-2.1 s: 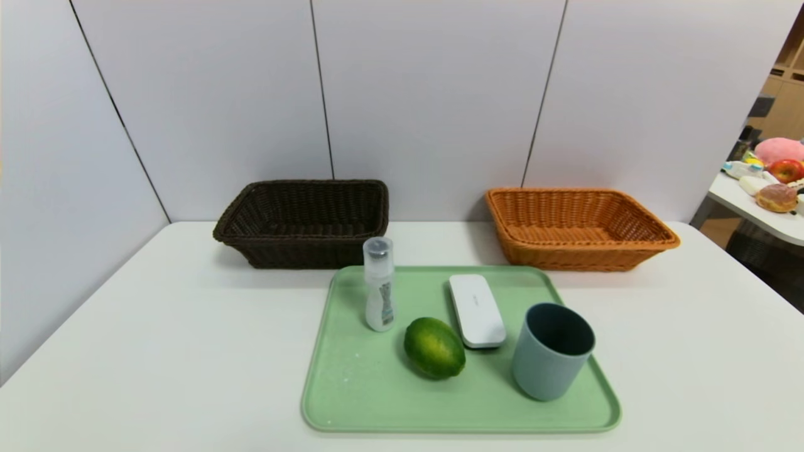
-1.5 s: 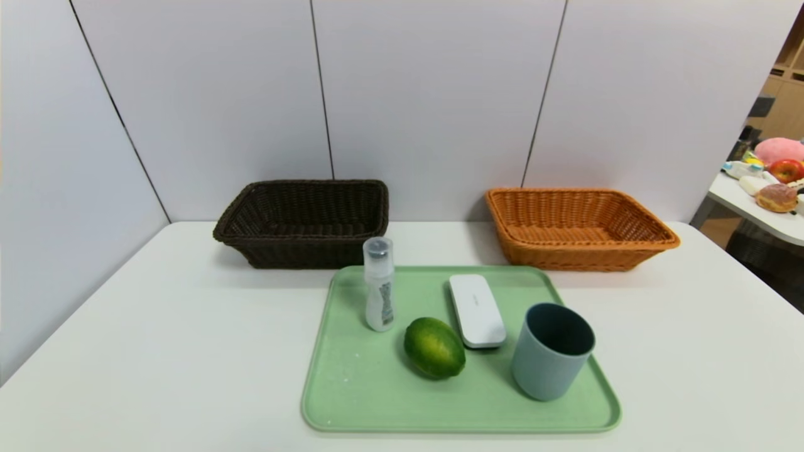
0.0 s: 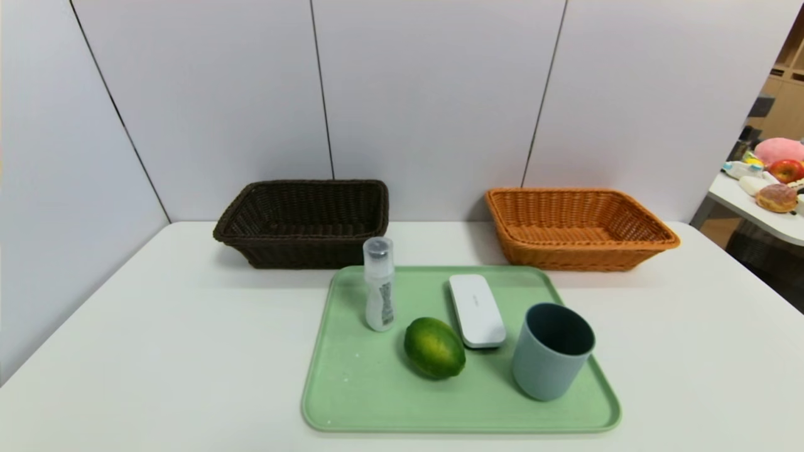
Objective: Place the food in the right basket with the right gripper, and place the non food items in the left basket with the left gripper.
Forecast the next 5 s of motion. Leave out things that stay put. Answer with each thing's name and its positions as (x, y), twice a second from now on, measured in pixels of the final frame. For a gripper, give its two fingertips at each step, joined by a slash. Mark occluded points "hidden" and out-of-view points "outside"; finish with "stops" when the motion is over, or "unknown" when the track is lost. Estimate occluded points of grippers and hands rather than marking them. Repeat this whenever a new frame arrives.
small white bottle with clear cap: (378, 285) (378, 285) (378, 285) (378, 285) (378, 285) (378, 285) (378, 285) (378, 285) (378, 285) (377, 282) (369, 265)
left gripper: outside outside (122, 428)/(39, 399) (193, 372)/(127, 341) (285, 344)/(235, 299) (362, 337)/(313, 285) (397, 327)/(348, 277) (413, 315)/(366, 271) (419, 305)/(372, 263) (416, 296)/(372, 259) (404, 274)/(364, 247)
right gripper: outside outside (724, 435)/(771, 402) (690, 377)/(741, 341) (670, 365)/(719, 323) (659, 364)/(704, 320) stops

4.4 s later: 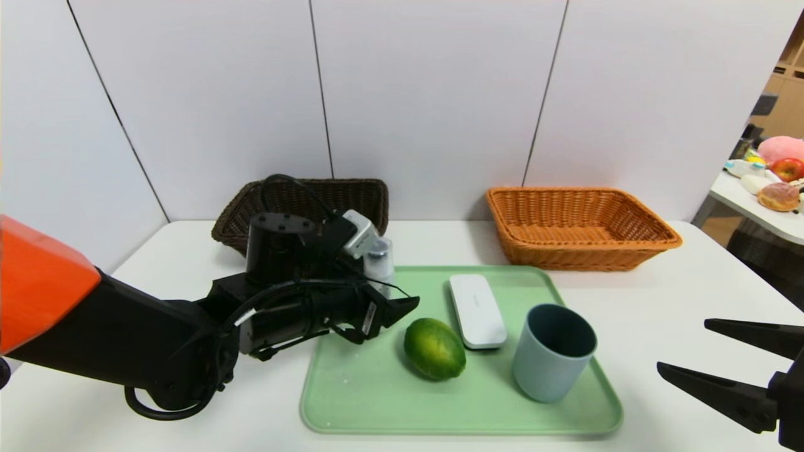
small white bottle with clear cap: (378, 285) (371, 268) (363, 252) (335, 201) (316, 171) (316, 178) (317, 188) (320, 204) stops
left gripper: (418, 300)/(373, 261) (406, 279)/(366, 249) (394, 257)/(358, 237) (363, 203)/(330, 193) (341, 173)/(310, 167) (337, 182)/(309, 177) (334, 193)/(308, 190) (343, 196)/(303, 191) (346, 189)/(299, 183) (358, 192)/(308, 184) (371, 196)/(317, 184)

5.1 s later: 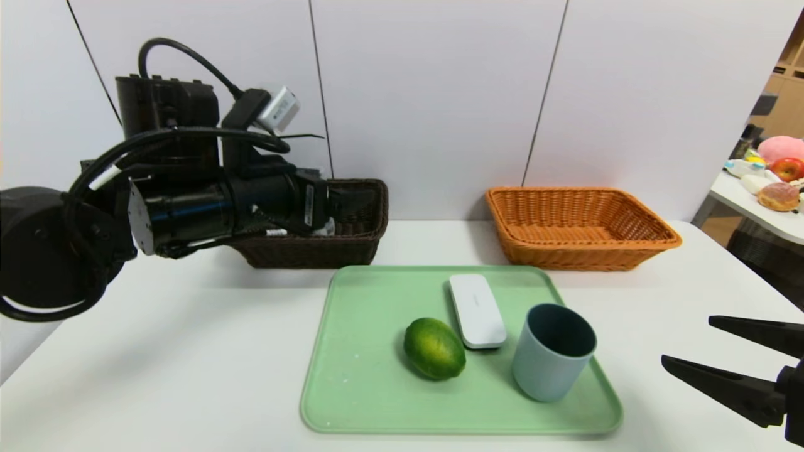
blue-grey cup: (553, 352) (553, 352) (553, 352) (553, 352) (553, 352) (553, 352) (553, 352) (553, 352) (554, 353) (557, 350) (549, 309)
left gripper: (374, 197)/(319, 185) (450, 276)/(391, 230) (522, 348)/(459, 273) (563, 378)/(498, 293) (567, 397)/(503, 313) (582, 396)/(518, 314) (598, 395)/(533, 315) (610, 394)/(545, 316) (611, 388)/(551, 321) (602, 371)/(550, 326) (593, 327)/(539, 289)
right gripper: (662, 359)/(708, 319) (665, 357)/(713, 318) (667, 355)/(716, 318) (668, 353)/(719, 318) (668, 353)/(720, 318) (670, 352)/(721, 317) (671, 352)/(722, 317) (672, 350)/(724, 316) (672, 349)/(723, 315) stops

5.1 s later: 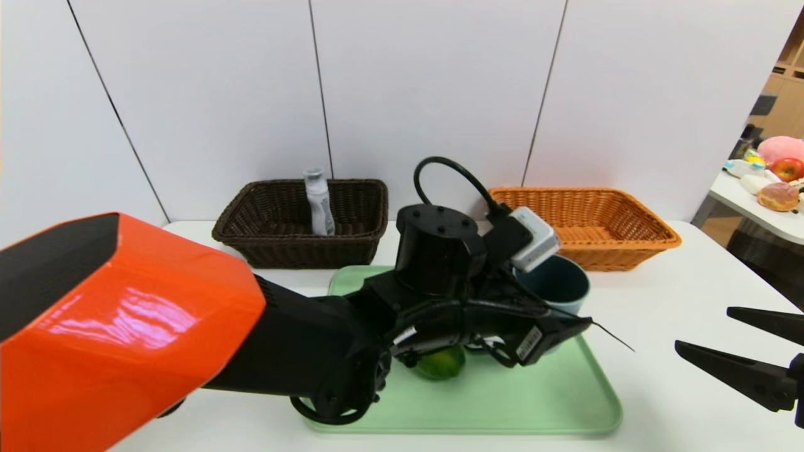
blue-grey cup: (548, 304) (471, 258) (393, 211) (333, 177) (338, 188) (343, 199) (333, 216) (314, 233) stops
left gripper: (592, 321)/(538, 284) (510, 268)/(460, 241) (429, 214)/(382, 199) (365, 173)/(321, 167) (368, 185)/(325, 179) (372, 198)/(329, 190) (374, 200)/(327, 192) (374, 189)/(323, 181) (367, 174)/(318, 166) (351, 226)/(302, 205) (345, 290)/(294, 248)
right gripper: (676, 344)/(727, 310) (678, 344)/(729, 311) (679, 344)/(731, 312) (681, 344)/(732, 312) (679, 343)/(731, 312) (678, 342)/(729, 311) (677, 342)/(729, 310) (678, 340)/(730, 309) (682, 332)/(734, 301) (671, 316)/(720, 287) (619, 298)/(661, 270)

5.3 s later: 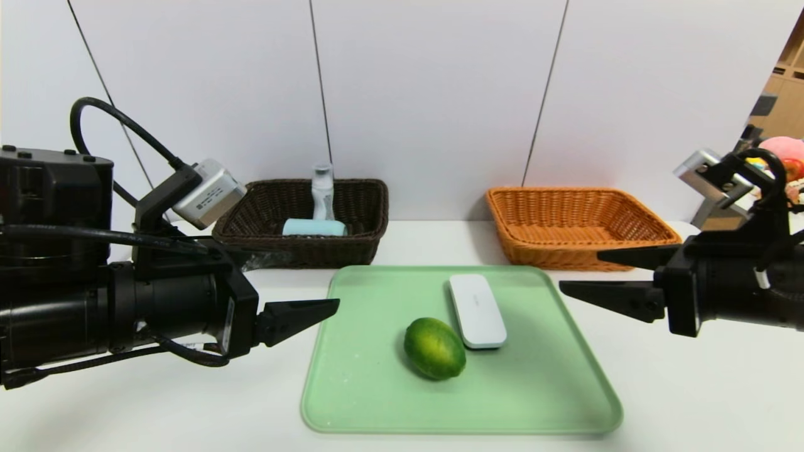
green lime: (435, 348) (435, 348) (435, 348) (435, 348) (435, 348) (435, 348) (432, 351) (436, 302) (494, 217) (557, 181) (588, 185)
right gripper: (559, 286)/(597, 255) (472, 285)/(510, 252) (420, 318)/(457, 281) (402, 341)/(440, 297) (403, 355)/(440, 309) (404, 368)/(441, 320) (406, 370)/(441, 328) (410, 314)/(445, 281) (465, 222)/(498, 204) (528, 181)/(559, 171) (561, 184)/(590, 175)

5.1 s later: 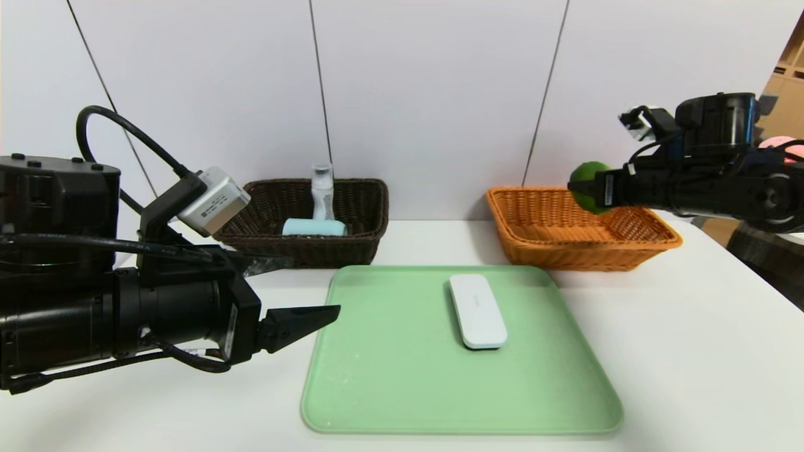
green lime: (594, 187) (597, 211) (600, 234) (577, 222) (589, 235) stops
left gripper: (340, 309)/(291, 261) (342, 309)/(293, 262) (343, 310)/(295, 262) (343, 305)/(294, 258) (344, 302)/(296, 256) (356, 297)/(308, 251) (393, 293)/(343, 246) (433, 300)/(385, 254) (474, 308)/(427, 264) (487, 319)/(442, 280) (489, 326)/(445, 291)
right gripper: (568, 186)/(597, 177) (560, 190)/(597, 181) (552, 194)/(598, 184) (558, 183)/(602, 175) (573, 176)/(617, 168) (593, 208)/(637, 198) (619, 259)/(660, 248) (634, 296)/(672, 278) (646, 330)/(682, 304) (649, 341)/(685, 313) (649, 343)/(685, 314)

